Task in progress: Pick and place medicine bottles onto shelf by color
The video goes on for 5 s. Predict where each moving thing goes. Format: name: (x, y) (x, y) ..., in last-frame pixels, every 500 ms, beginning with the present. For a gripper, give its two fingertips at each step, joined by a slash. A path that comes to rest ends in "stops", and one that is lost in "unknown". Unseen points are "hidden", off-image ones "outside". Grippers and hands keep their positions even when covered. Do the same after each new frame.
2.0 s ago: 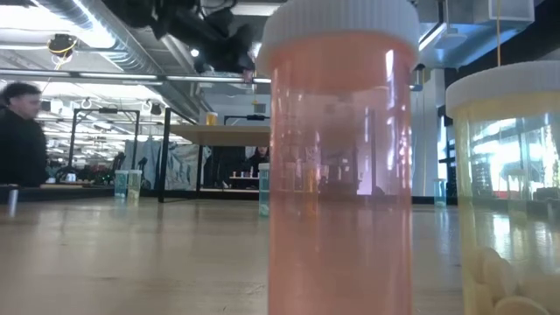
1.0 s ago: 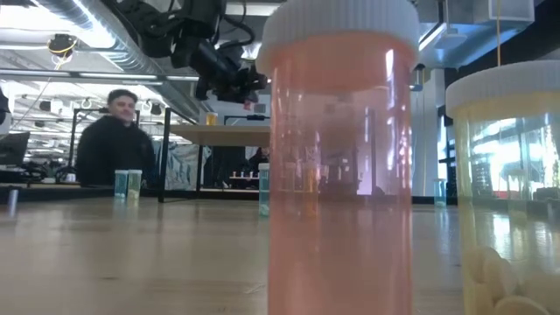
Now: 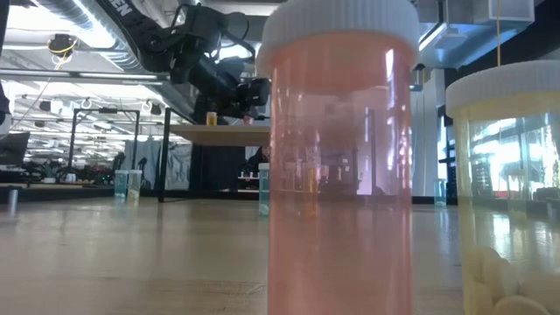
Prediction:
robot's left gripper: (250, 116)/(256, 115) (249, 116)/(255, 115) (249, 116)/(255, 115) (247, 120)/(253, 120) (249, 124)/(256, 123) (250, 124)/(256, 124) (250, 126)/(259, 126) (249, 118)/(258, 118) (253, 117)/(262, 117) (253, 115)/(262, 115) (246, 98)/(256, 99)

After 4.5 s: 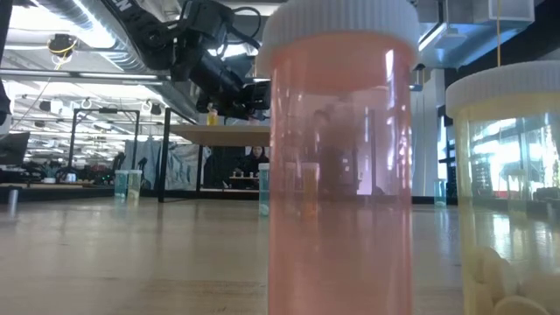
robot's left gripper: (253, 115)/(262, 115) (246, 98)/(256, 99) (241, 114)/(251, 115) (241, 116)/(250, 117) (241, 116)/(250, 117) (240, 116)/(249, 117) (241, 117)/(250, 117) (239, 116)/(252, 118) (239, 110)/(254, 112) (239, 103)/(253, 105) (230, 98)/(243, 100)

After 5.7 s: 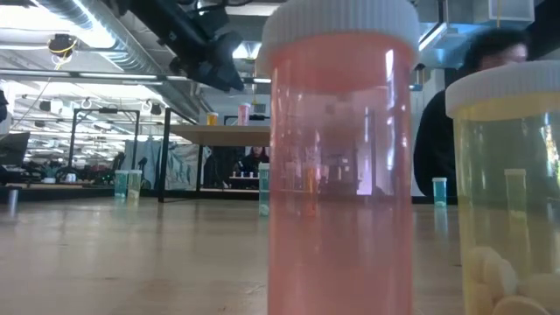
robot's left gripper: (234, 90)/(244, 89) (245, 100)/(248, 100) (239, 99)/(239, 99) (226, 79)/(226, 79) (240, 84)/(240, 84) (237, 84)/(237, 84) (242, 84)/(244, 82) (246, 88)/(248, 83) (245, 100)/(246, 95) (244, 103)/(245, 99) (246, 112)/(247, 108)

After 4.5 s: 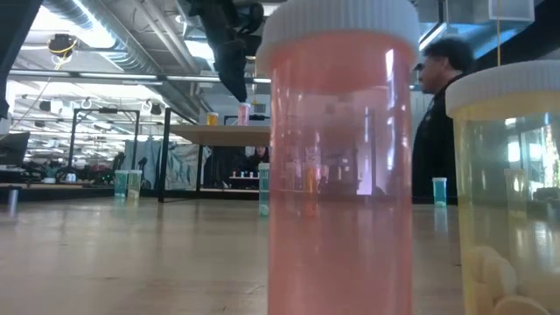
robot's left gripper: (244, 103)/(245, 99) (246, 112)/(247, 108) (243, 112)/(244, 109) (243, 112)/(244, 109) (243, 111)/(244, 110) (243, 110)/(244, 109) (234, 108)/(236, 107) (239, 117)/(240, 116) stops

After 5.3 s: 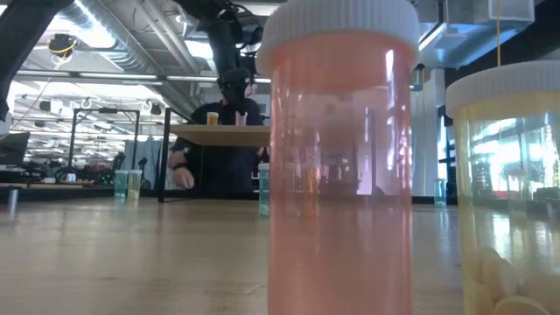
robot's left gripper: (242, 114)/(244, 114) (249, 96)/(251, 96) (246, 55)/(247, 51) (223, 13)/(225, 1) (180, 17)/(182, 4) (137, 29)/(134, 16) (128, 32)/(125, 17) (135, 25)/(131, 8) (140, 21)/(136, 3) (143, 18)/outside (144, 16)/outside
robot's right gripper: outside/(338, 8) outside/(338, 8) outside/(338, 8) outside/(338, 8) outside/(337, 7) outside outside/(380, 8) (467, 2)/(464, 22) (509, 39)/(511, 55) (521, 122)/(539, 127) (505, 132)/(524, 137)

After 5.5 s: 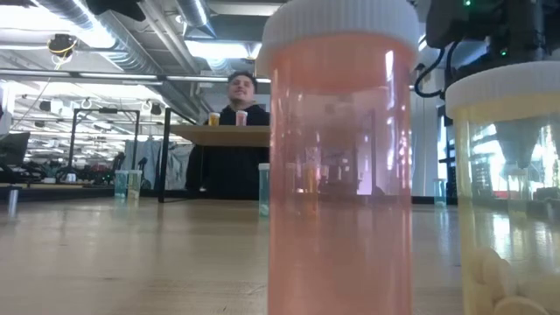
yellow medicine bottle: (516, 193) (516, 193) (516, 193) (516, 193) (485, 164) (447, 132) (412, 124) (376, 117) (345, 109) (335, 109) (333, 115)
robot's left gripper: (144, 16)/outside (144, 16)/outside (144, 16)/outside (144, 16)/outside (144, 16)/outside (144, 16)/outside (146, 16)/outside (168, 9)/outside (174, 20)/(172, 2) stops
robot's right gripper: (514, 166)/(533, 170) (509, 176)/(528, 178) (515, 190)/(534, 189) (514, 189)/(524, 189) (498, 171)/(508, 173) (427, 85)/(436, 93) (373, 38)/(380, 46) (339, 46)/(344, 51) (331, 88)/(336, 91) (326, 113)/(331, 115) (325, 114)/(331, 116)

